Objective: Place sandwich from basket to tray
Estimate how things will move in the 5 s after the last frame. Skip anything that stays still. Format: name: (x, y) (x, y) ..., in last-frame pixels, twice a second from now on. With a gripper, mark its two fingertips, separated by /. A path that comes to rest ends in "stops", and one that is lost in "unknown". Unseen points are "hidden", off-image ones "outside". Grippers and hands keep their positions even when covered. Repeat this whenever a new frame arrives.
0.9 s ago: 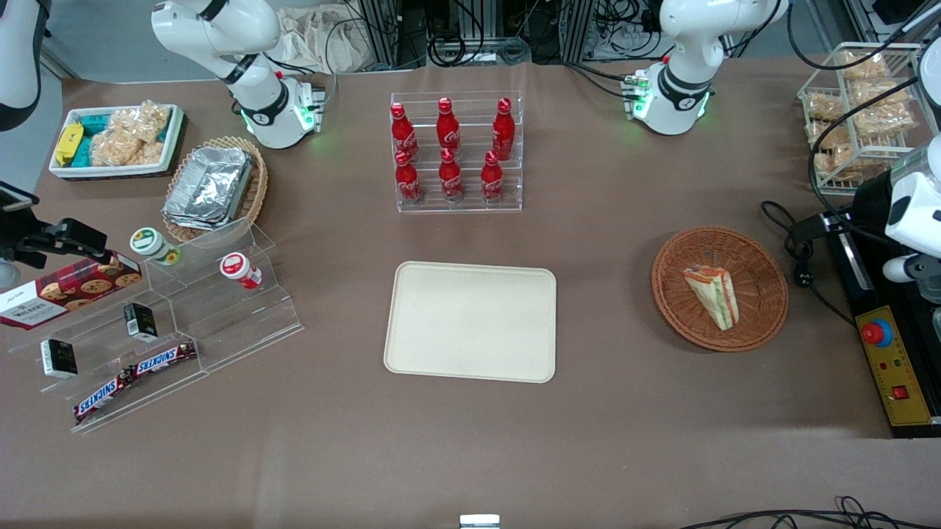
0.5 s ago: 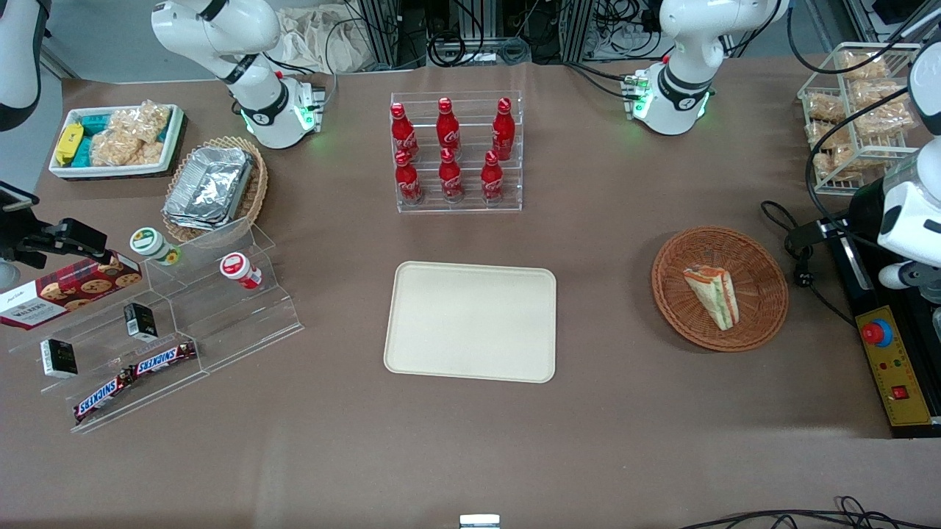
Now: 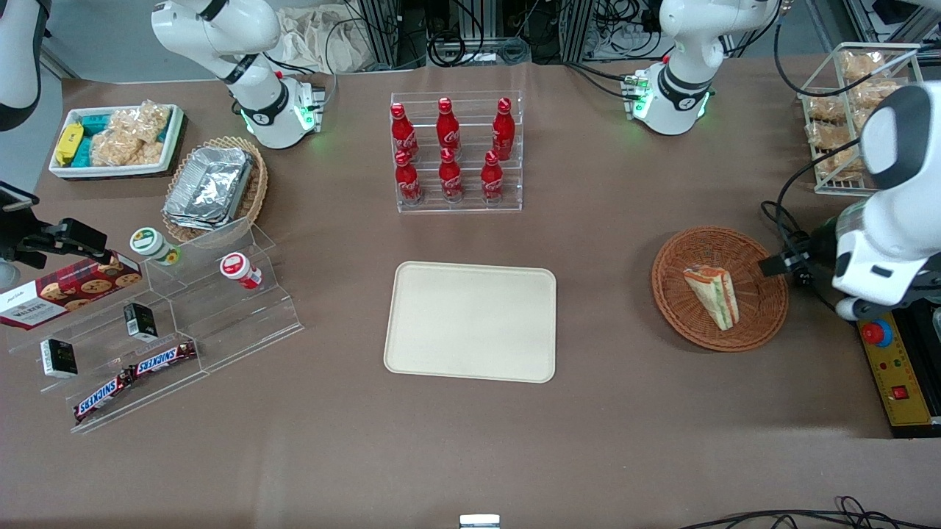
wrapped triangular sandwich: (713, 295) (713, 295) (713, 295) (713, 295) (713, 295) (713, 295) (705, 296) (659, 302) (613, 308) (555, 317) (521, 325)
gripper: (766, 275)/(812, 255) (722, 306)/(758, 287) (705, 310)/(737, 291) (700, 311)/(730, 293) (713, 306)/(746, 285) (708, 305)/(738, 285) (704, 305)/(721, 294) (731, 299)/(744, 295) (657, 285)/(668, 286) (534, 299)/(543, 300) (518, 315)/(527, 317)

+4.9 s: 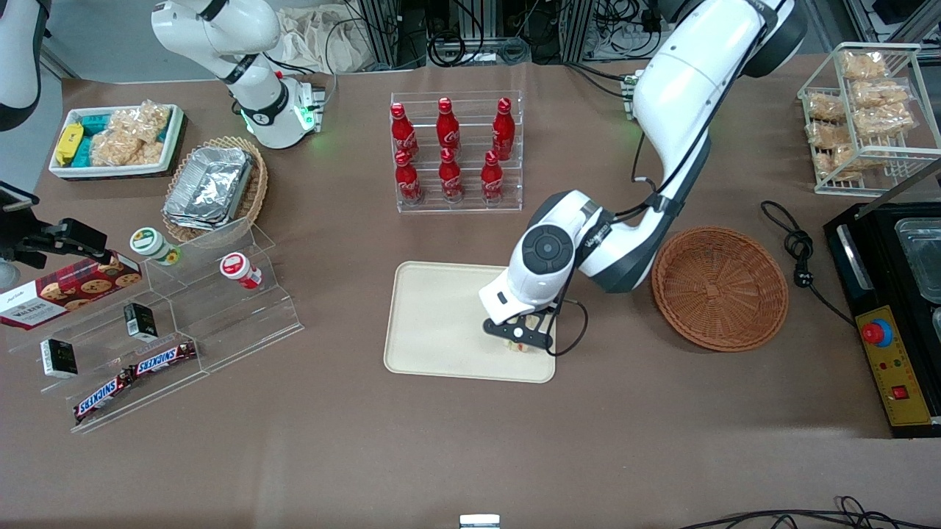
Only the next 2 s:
gripper: (515, 312)/(524, 314) (515, 323)/(523, 324) (511, 328)/(534, 329) (533, 310)/(576, 309) (646, 255)/(698, 248)

